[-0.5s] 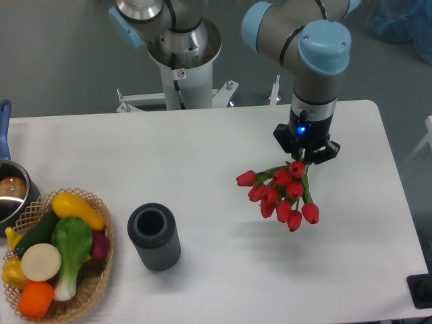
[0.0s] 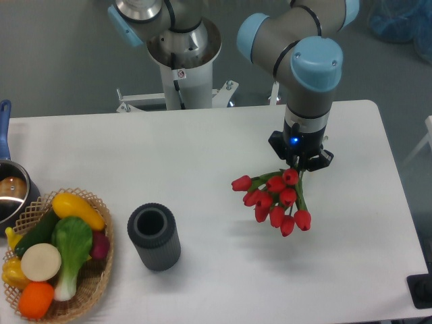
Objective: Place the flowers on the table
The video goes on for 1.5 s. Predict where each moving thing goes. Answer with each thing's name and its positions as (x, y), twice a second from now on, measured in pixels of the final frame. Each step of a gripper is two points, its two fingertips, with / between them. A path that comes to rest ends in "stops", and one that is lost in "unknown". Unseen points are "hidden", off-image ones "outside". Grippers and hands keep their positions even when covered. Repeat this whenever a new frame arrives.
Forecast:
red tulip bouquet: (277, 197) (266, 207) (263, 218) (260, 228)
black robot gripper: (295, 169)/(302, 171) (283, 182)/(291, 184) (280, 182)/(292, 188) (276, 183)/(294, 191)

